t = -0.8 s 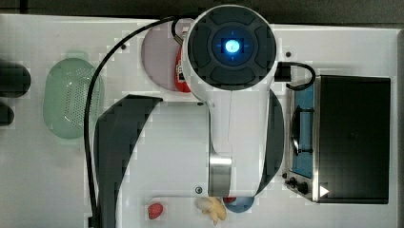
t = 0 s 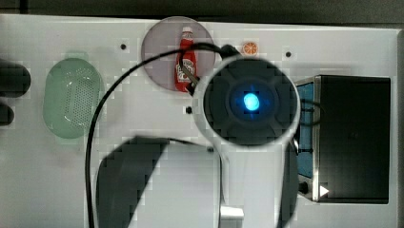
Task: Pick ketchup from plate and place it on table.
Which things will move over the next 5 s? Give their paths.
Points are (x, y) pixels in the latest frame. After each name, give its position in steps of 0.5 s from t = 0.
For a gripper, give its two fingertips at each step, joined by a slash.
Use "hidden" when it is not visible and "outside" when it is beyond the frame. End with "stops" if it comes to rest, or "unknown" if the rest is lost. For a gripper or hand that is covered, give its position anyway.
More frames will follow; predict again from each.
red ketchup bottle: (186, 62) hidden hidden hidden hidden hidden hidden hidden (186, 61) hidden (231, 105)
gripper: (235, 130)/(203, 98) (213, 114)/(186, 92) (207, 104)/(178, 91) (210, 72)/(181, 67) (202, 61)/(176, 58) (200, 69)/(175, 67) (195, 66)/(175, 65) (192, 61)/(175, 60) (196, 64)/(178, 61) (215, 39)/(191, 34) (236, 83)/(211, 76)

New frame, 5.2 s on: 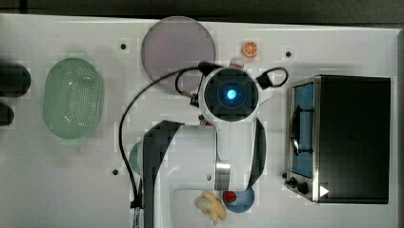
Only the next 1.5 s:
red ketchup bottle: (231, 105) (227, 123) (225, 134) hidden
gripper: (233, 110)/(210, 104) (226, 131)/(207, 125) (227, 137)/(204, 131) (230, 134)/(203, 126)

